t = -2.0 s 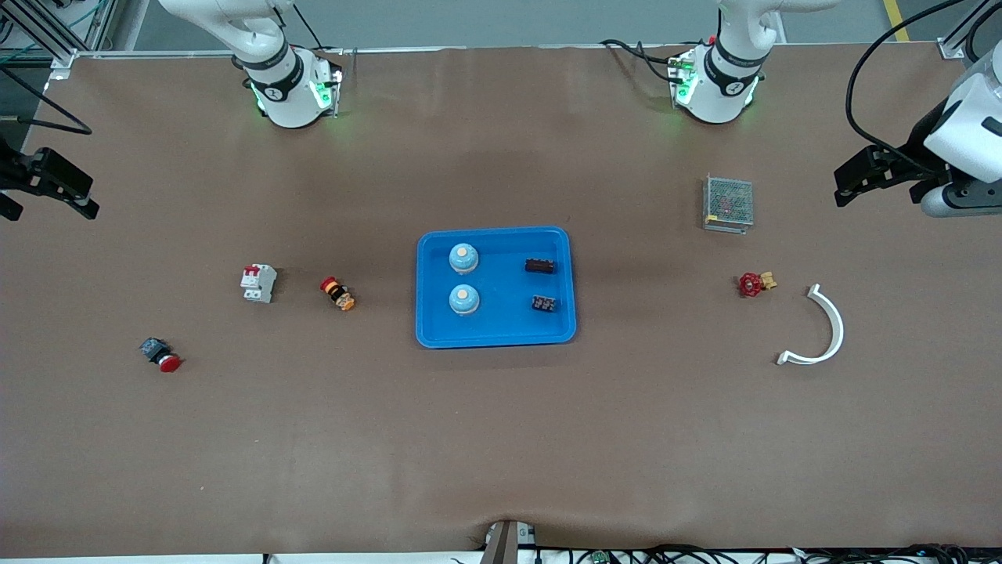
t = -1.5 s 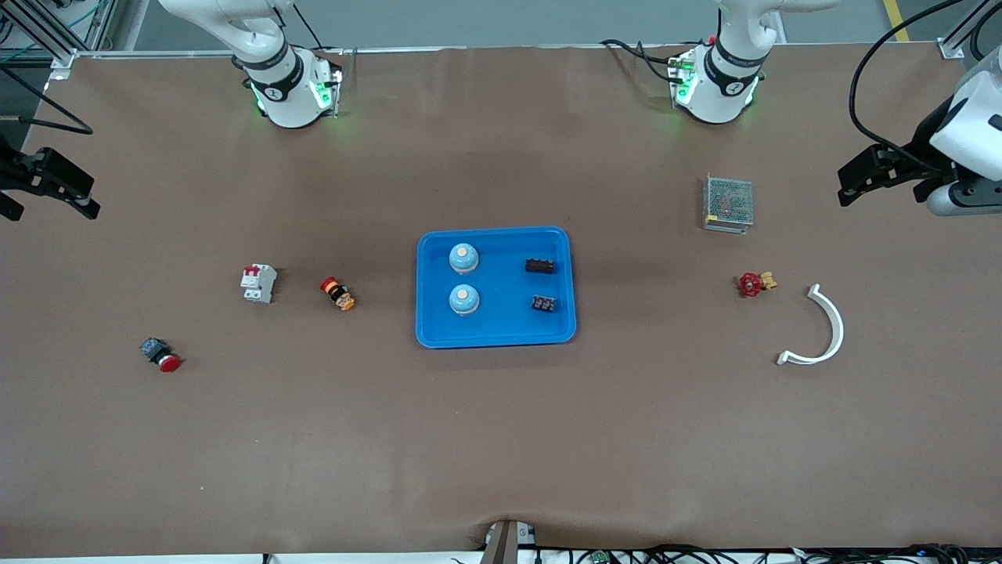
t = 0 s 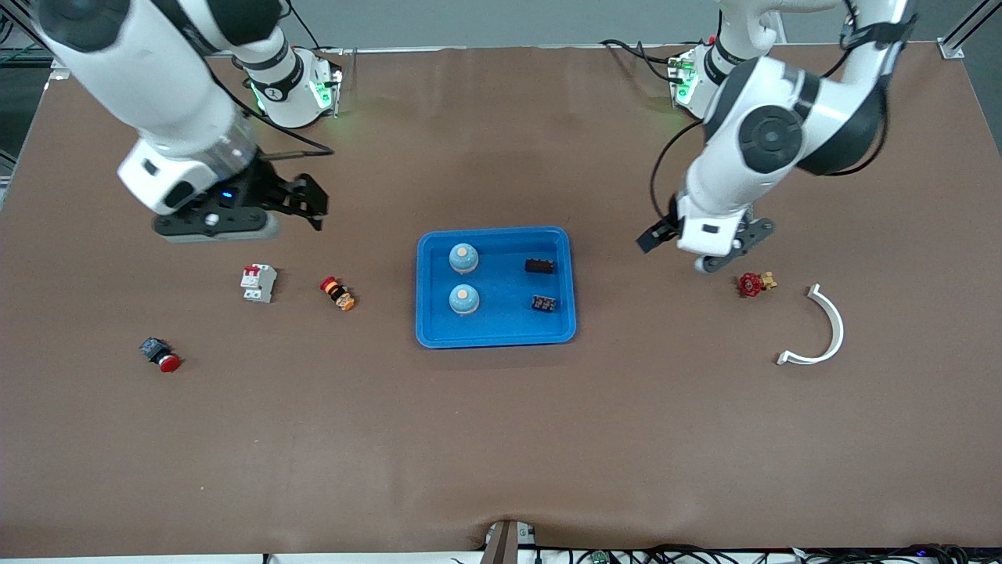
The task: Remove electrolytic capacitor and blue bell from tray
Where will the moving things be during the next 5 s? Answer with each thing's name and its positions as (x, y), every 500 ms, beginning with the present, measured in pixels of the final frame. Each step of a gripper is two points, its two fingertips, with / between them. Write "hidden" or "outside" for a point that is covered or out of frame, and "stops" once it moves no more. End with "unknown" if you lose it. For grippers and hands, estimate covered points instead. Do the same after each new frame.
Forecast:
dark brown cylindrical capacitor: (539, 266) (539, 266) (539, 266) (539, 266) (539, 266) (539, 266) (539, 266) (540, 275) (585, 277) (632, 278) (679, 279)
robot's left gripper: (649, 245)/(688, 219) (581, 265)/(608, 233) (555, 277)/(572, 243) (541, 285)/(550, 253) (538, 280)/(544, 251) (540, 276)/(543, 256) (540, 273)/(542, 262) (544, 284)/(548, 273) (575, 288)/(580, 276) (634, 285)/(642, 273) (686, 276)/(696, 265)
robot's right gripper: (256, 228)/(316, 224) (324, 252)/(379, 247) (377, 278)/(427, 273) (403, 291)/(450, 286) (411, 298)/(457, 293) (422, 299)/(465, 294) (432, 301)/(474, 295) (435, 303)/(477, 297) (443, 304)/(483, 297) stops

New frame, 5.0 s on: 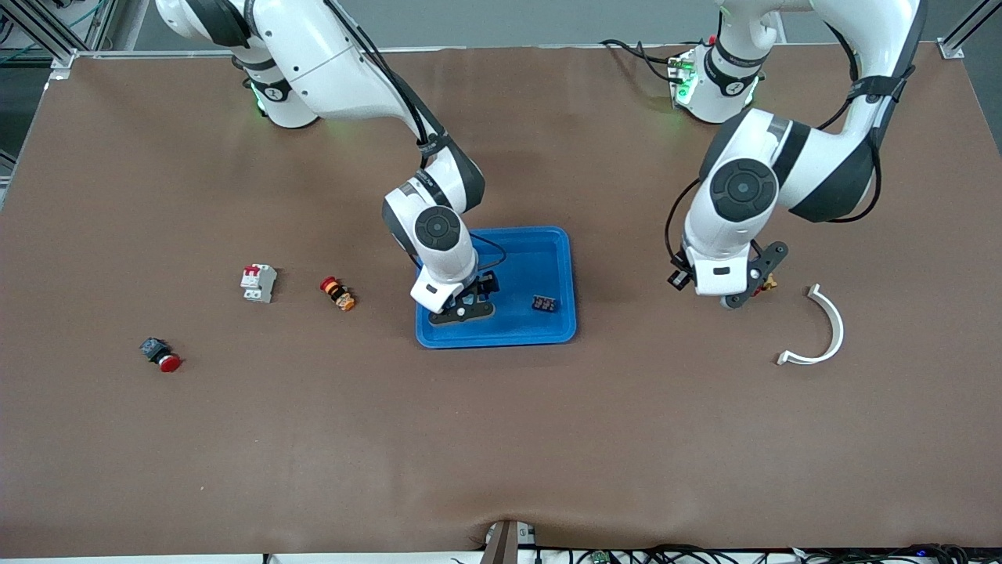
light blue bell: (463, 299) (463, 299) (463, 299) (461, 300) (433, 308) (364, 320) (286, 330) (211, 334) (189, 331) (190, 324) (192, 318)
dark brown cylindrical capacitor: (681, 279) (702, 275) (723, 271) (730, 266) (723, 264) (719, 263) (719, 263) hidden hidden (719, 263) (719, 263)
robot's left gripper: (687, 276)/(697, 264) (725, 268)/(736, 258) (728, 266)/(737, 257) (733, 265)/(741, 256) (724, 270)/(729, 260) (720, 276)/(728, 259) (719, 300)/(736, 263) (672, 311)/(693, 273) (613, 321)/(627, 281) (567, 315)/(580, 276) (546, 316)/(555, 280)
robot's right gripper: (446, 303)/(485, 295) (445, 302)/(484, 295) (451, 302)/(478, 298) (450, 304)/(477, 299) (422, 302)/(450, 296) (352, 315)/(381, 303) (271, 338)/(298, 319) (196, 344)/(219, 321) (177, 343)/(197, 319) (179, 334)/(198, 312) (180, 329)/(200, 307)

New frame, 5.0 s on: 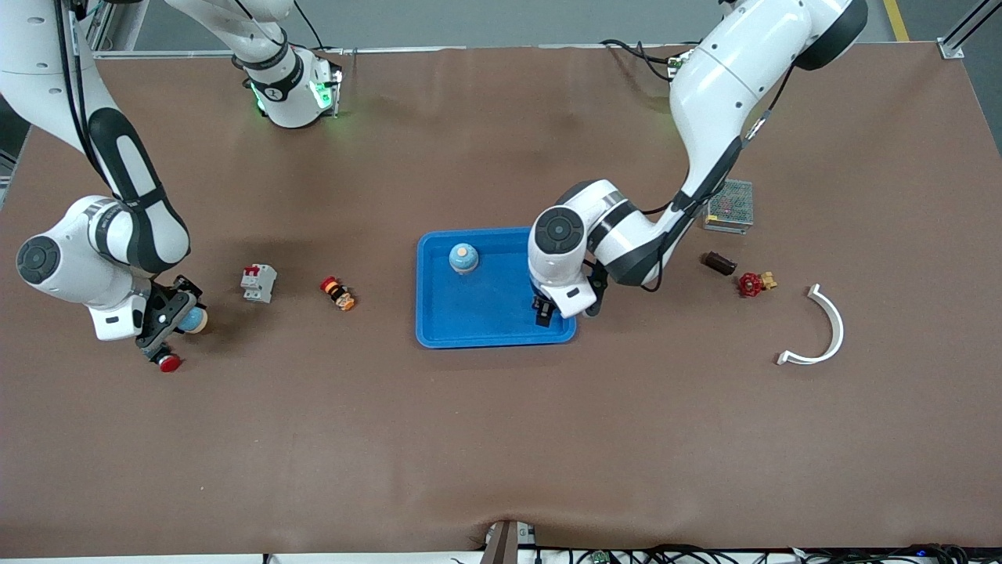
black capacitor with grey markings: (543, 304) (543, 304) (544, 307) (545, 314) (562, 323) (633, 334) (698, 341) (740, 335) (764, 330) stops
robot's left gripper: (545, 316)/(554, 280) (540, 316)/(546, 284) (541, 310)/(544, 294) (542, 317)/(544, 304) (563, 321)/(568, 307) (639, 328)/(648, 314) (706, 333)/(717, 321) (739, 321)/(750, 309) (763, 317)/(774, 306) (769, 323)/(779, 312) (758, 325)/(768, 315)
robot's right gripper: (181, 329)/(200, 307) (184, 326)/(203, 304) (183, 325)/(203, 304) (183, 325)/(203, 303) (176, 328)/(205, 298) (177, 326)/(207, 295) (174, 319)/(209, 291) (208, 290)/(251, 273) (266, 270)/(313, 263) (333, 245)/(381, 244) (388, 232)/(434, 232)

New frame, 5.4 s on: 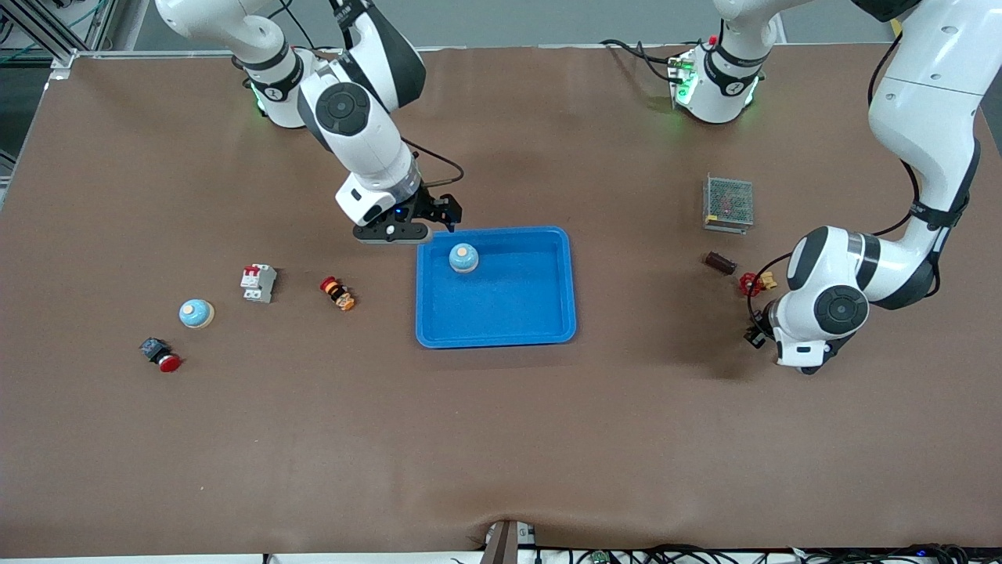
light blue bell: (463, 257) (463, 257) (463, 257) (463, 257) (463, 257) (463, 257) (463, 257) (463, 257) (462, 257) (456, 257) (422, 264)
robot's left gripper: (753, 331)/(772, 312) (754, 353)/(783, 322) (755, 359)/(789, 329) (764, 365)/(805, 339) (769, 362)/(817, 342) (778, 362)/(832, 348) (805, 346)/(865, 334) (811, 311)/(874, 300) (836, 273)/(902, 270) (826, 228)/(893, 227) (830, 203)/(897, 205)
robot's right gripper: (407, 228)/(451, 227) (430, 226)/(472, 225) (433, 240)/(474, 240) (440, 252)/(479, 252) (440, 258)/(479, 257) (442, 259)/(481, 258) (445, 260)/(483, 259) (447, 260)/(483, 258) (452, 261)/(479, 260) (452, 259)/(479, 258) (414, 253)/(445, 251)

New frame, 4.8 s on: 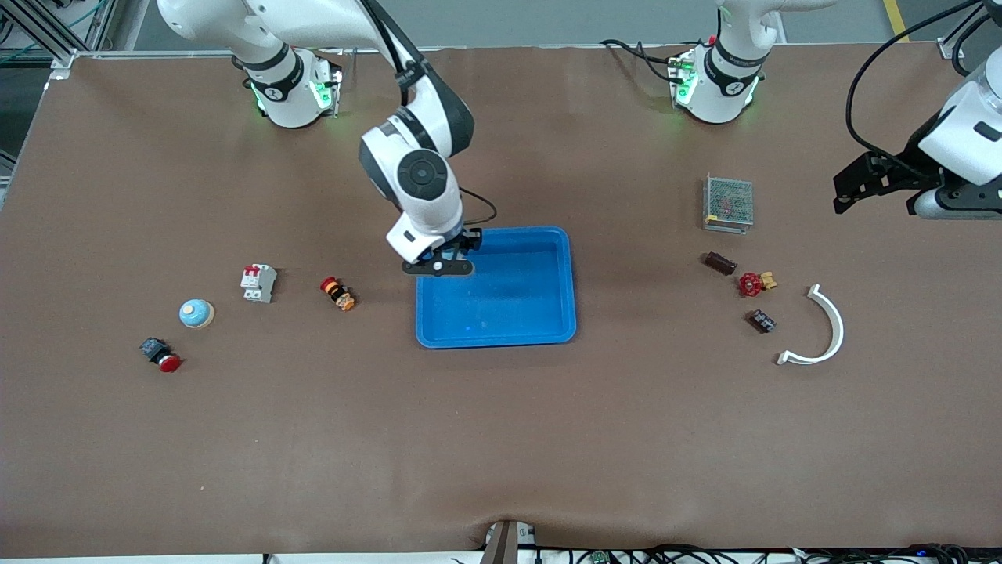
light blue bell: (453, 257) (375, 276) (324, 293) (313, 302) (302, 310) (291, 318) stops
robot's right gripper: (436, 250)/(465, 250) (363, 269)/(395, 264) (305, 290)/(336, 279) (275, 309)/(305, 295) (274, 314)/(302, 300) (276, 325)/(302, 311) (278, 330)/(304, 316) (270, 333)/(307, 313) (263, 328)/(301, 308) (262, 292)/(306, 275) (216, 223)/(268, 208)

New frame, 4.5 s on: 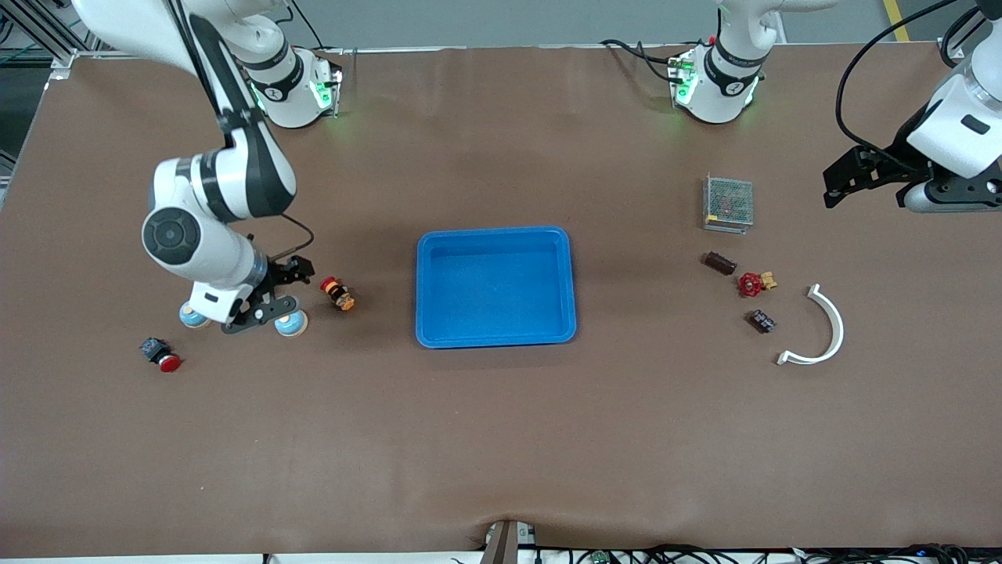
robot's left gripper: (828, 204)/(894, 202) (828, 202)/(894, 201) (829, 200)/(896, 200) (830, 200)/(897, 200) (832, 200)/(900, 200) (836, 200)/(904, 199) (836, 196)/(903, 196) (838, 191)/(905, 190) (841, 189)/(909, 188) (849, 187)/(919, 187) (852, 187)/(922, 187)
robot's right gripper: (262, 298)/(305, 281) (223, 230)/(273, 215) (153, 191)/(211, 180) (111, 179)/(170, 173) (42, 184)/(106, 182) (16, 222)/(85, 222) outside/(56, 227) stops

